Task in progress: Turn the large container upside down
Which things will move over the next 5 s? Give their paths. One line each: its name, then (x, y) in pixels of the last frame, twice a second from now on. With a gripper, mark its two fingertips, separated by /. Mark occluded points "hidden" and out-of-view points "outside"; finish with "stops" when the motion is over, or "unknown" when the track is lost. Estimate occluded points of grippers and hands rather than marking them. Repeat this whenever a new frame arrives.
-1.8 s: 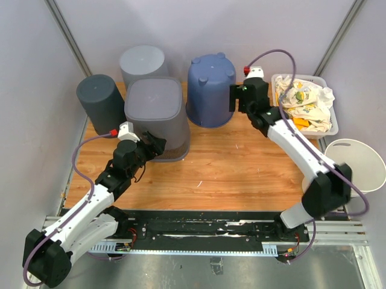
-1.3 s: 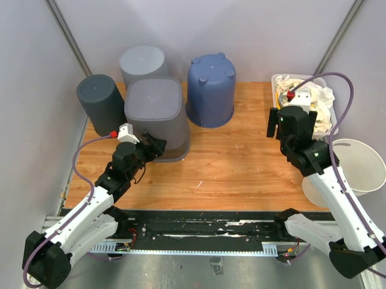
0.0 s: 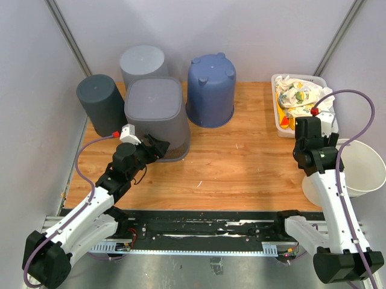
white plastic bin: (345, 172) (340, 174) (321, 168) (275, 153) (241, 146) (225, 150) (222, 156) (221, 157) (221, 157) stops
robot's left gripper: (155, 147)/(168, 142) (156, 147)/(168, 142) (155, 147)/(168, 142) (154, 147)/(167, 141) (154, 146)/(166, 141) (157, 146)/(168, 143) (168, 152)/(177, 150) (181, 162)/(194, 160) (186, 162)/(199, 160) (191, 160)/(206, 158) (191, 158)/(208, 157)
robot's right gripper: (309, 150)/(328, 155) (316, 151)/(318, 151) (314, 145)/(314, 146) (281, 134)/(282, 134) (252, 131)/(252, 131) (245, 135)/(245, 135) (249, 142)/(251, 143) (251, 143)/(255, 144) (250, 147)/(254, 148) (247, 150)/(253, 151) (245, 150)/(252, 152)

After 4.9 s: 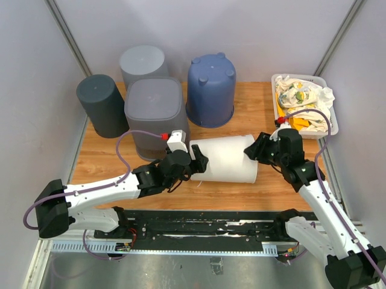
white plastic bin: (224, 159) (224, 160) (223, 161) (222, 164) (218, 172) (215, 178) (215, 178) (215, 178) (214, 175) (209, 164) (205, 148)
robot's left gripper: (191, 159)/(208, 158) (190, 152)/(208, 152) (195, 143)/(215, 145) (211, 136)/(231, 140) (239, 147)/(259, 154) (234, 143)/(254, 150) (197, 140)/(217, 145) (177, 162)/(193, 167) (188, 186)/(201, 194) (193, 177)/(209, 185) (190, 169)/(207, 175)
robot's right gripper: (245, 150)/(253, 152) (242, 147)/(250, 150) (243, 147)/(251, 151) (248, 155)/(255, 160) (242, 163)/(249, 167) (242, 163)/(250, 167) (244, 168)/(254, 170) (242, 189)/(251, 188) (235, 195)/(243, 193) (221, 181)/(232, 179) (214, 162)/(229, 160)

